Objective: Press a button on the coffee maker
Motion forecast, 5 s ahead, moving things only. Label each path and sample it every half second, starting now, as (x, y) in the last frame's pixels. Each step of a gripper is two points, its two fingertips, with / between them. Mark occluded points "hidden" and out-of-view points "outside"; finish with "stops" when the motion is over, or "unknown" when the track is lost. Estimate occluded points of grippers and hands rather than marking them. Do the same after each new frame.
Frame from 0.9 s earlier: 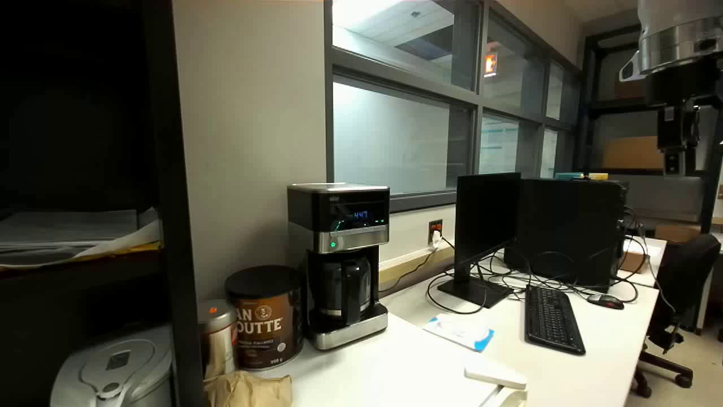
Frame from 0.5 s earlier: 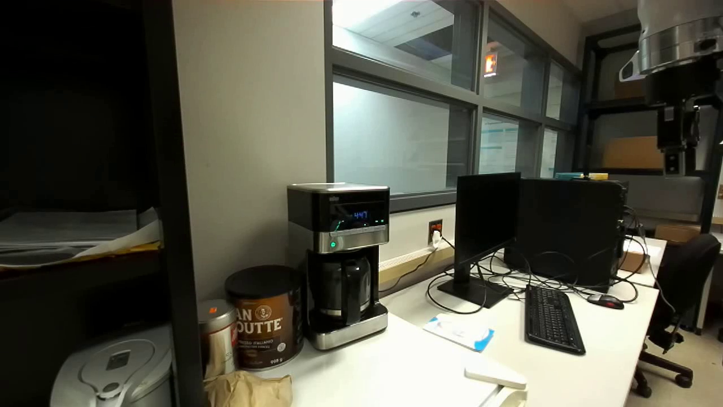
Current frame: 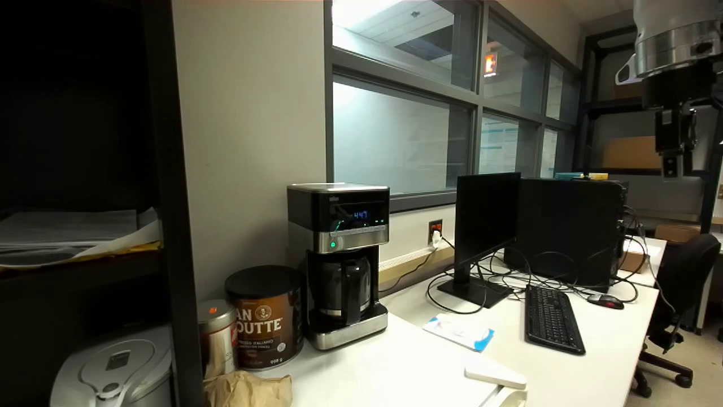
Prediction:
gripper: (684, 174)/(672, 181) (627, 198)/(623, 214) (553, 209)/(553, 230) (483, 221)/(485, 229) (432, 223)/(432, 223) (403, 226)/(403, 227) (391, 230)/(391, 230) stops

